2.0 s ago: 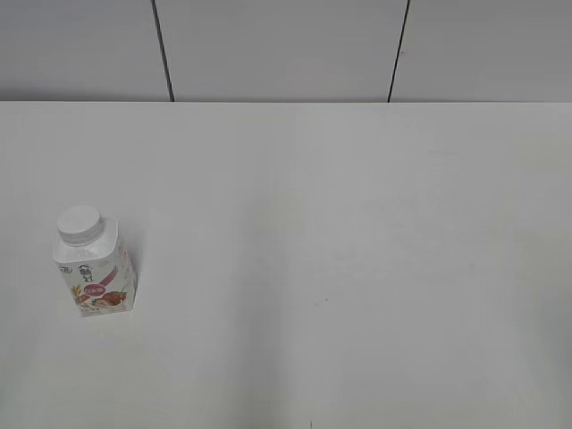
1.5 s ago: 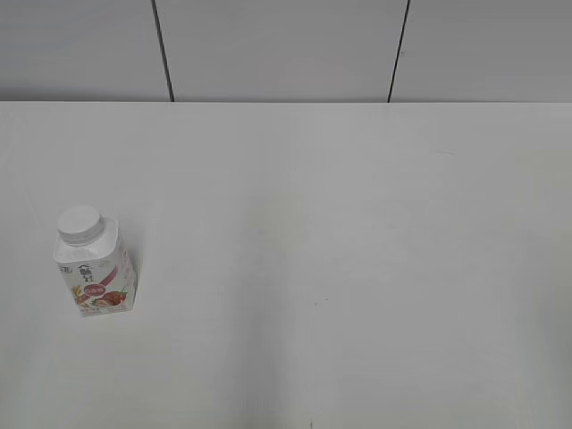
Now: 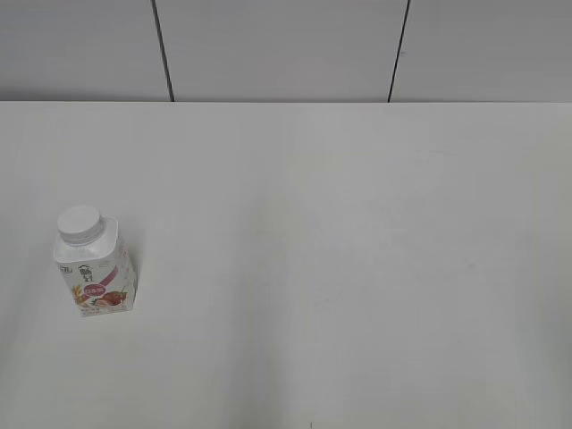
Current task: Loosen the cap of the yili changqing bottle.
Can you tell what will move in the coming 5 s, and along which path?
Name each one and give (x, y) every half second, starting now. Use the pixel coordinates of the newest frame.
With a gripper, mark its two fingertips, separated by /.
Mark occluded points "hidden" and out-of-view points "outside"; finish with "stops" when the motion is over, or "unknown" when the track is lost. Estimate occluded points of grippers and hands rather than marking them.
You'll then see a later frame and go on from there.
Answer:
white yogurt bottle: (96, 265) (96, 265) (96, 265) (96, 265) (96, 265) (96, 265) (96, 265) (96, 265) (96, 264) (100, 265) (117, 264)
white screw cap: (80, 223) (80, 223) (80, 223) (80, 223) (80, 223) (80, 223) (80, 223) (81, 222) (81, 222) (85, 223) (103, 222)
robot's left gripper: outside outside outside outside outside/(13, 180) (7, 220)/(56, 232) (71, 306)/(114, 324) (90, 272)/(134, 289) (88, 245)/(134, 258) (90, 263)/(127, 275) (93, 264)/(128, 276)

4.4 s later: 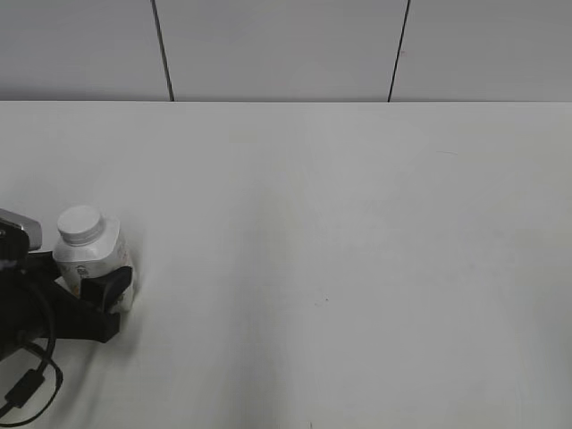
white yogurt bottle: (95, 265) (112, 265) (129, 264) (188, 236) (231, 226) (252, 244) (275, 251) (279, 256) stops
white screw cap: (80, 223) (98, 222) (116, 221) (175, 191) (225, 177) (251, 195) (277, 204) (280, 211) stops
robot's left gripper: (91, 261)/(128, 273) (92, 264)/(127, 276) (117, 264)/(149, 280) (191, 212)/(216, 232) (235, 212)/(252, 237) (253, 233)/(266, 260) (278, 237)/(288, 268) (280, 243)/(290, 274) stops
robot's right gripper: outside outside outside outside outside outside (570, 215)/outside (432, 182)/(454, 143) (336, 195)/(346, 155) (280, 207)/(287, 168) (278, 228)/(285, 191)

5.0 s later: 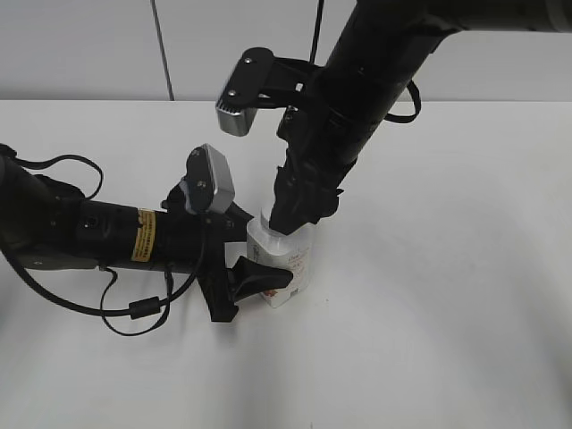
robot's right gripper: (278, 228)/(285, 191) (275, 220)/(283, 183) (276, 233)/(282, 197) (278, 230)/(282, 201) (288, 230)/(269, 200) (283, 232)/(261, 197) (282, 228)/(269, 181) (261, 206)/(290, 178) (270, 225)/(297, 196) (264, 237)/(288, 205) (274, 233)/(291, 209)

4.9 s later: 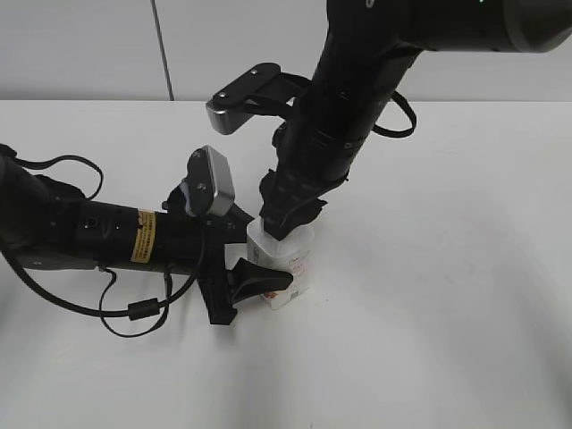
robot's right gripper: (273, 234)/(291, 209) (281, 235)/(289, 207) (289, 230)/(276, 200) (289, 236)/(273, 199) (278, 216)/(274, 172) (254, 199)/(294, 182) (261, 215)/(301, 198) (264, 222)/(296, 207) (277, 235)/(288, 208) (289, 236)/(273, 206) (295, 229)/(275, 199)

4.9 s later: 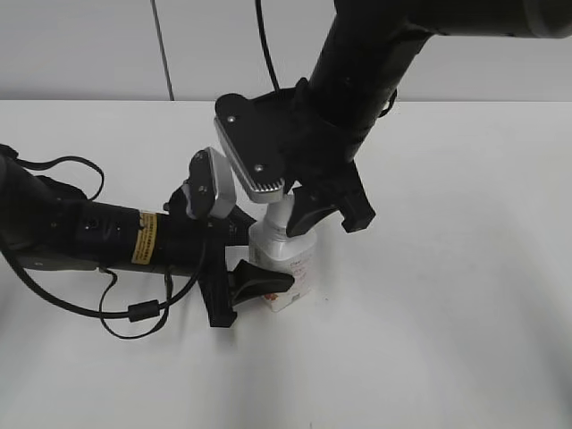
white yogurt bottle: (282, 263) (282, 261) (281, 258) (278, 245) (272, 235) stops
white screw cap: (285, 213) (293, 204) (323, 192) (385, 165) (438, 199) (433, 231) (424, 245) stops
robot's left gripper: (284, 250)/(292, 281) (284, 249)/(292, 280) (283, 248)/(291, 279) (281, 233)/(292, 261) (274, 225)/(287, 252) (272, 222)/(286, 248) (272, 222)/(286, 248) (262, 218)/(280, 257) (227, 207)/(243, 246) (116, 157)/(146, 180) (9, 110)/(52, 120)
robot's right gripper: (293, 231)/(273, 200) (300, 232)/(280, 201) (329, 208)/(324, 174) (355, 171)/(382, 153) (428, 202)/(458, 194) (412, 247)/(440, 242) (402, 246)/(445, 239) (401, 246)/(446, 240) (408, 200)/(455, 195) (404, 120)/(453, 116) (457, 79)/(512, 71)

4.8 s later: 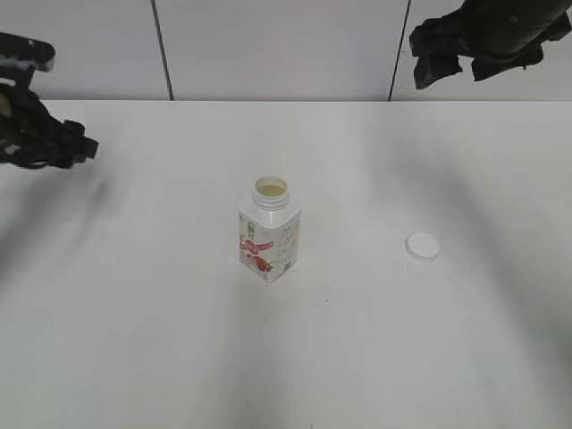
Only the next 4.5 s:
robot's left gripper: (35, 134)/(76, 144) (13, 100)/(56, 108) outside/(29, 146) outside outside outside stops
robot's right gripper: (423, 86)/(474, 78) (528, 94)/outside (550, 98)/outside outside outside outside outside outside stops

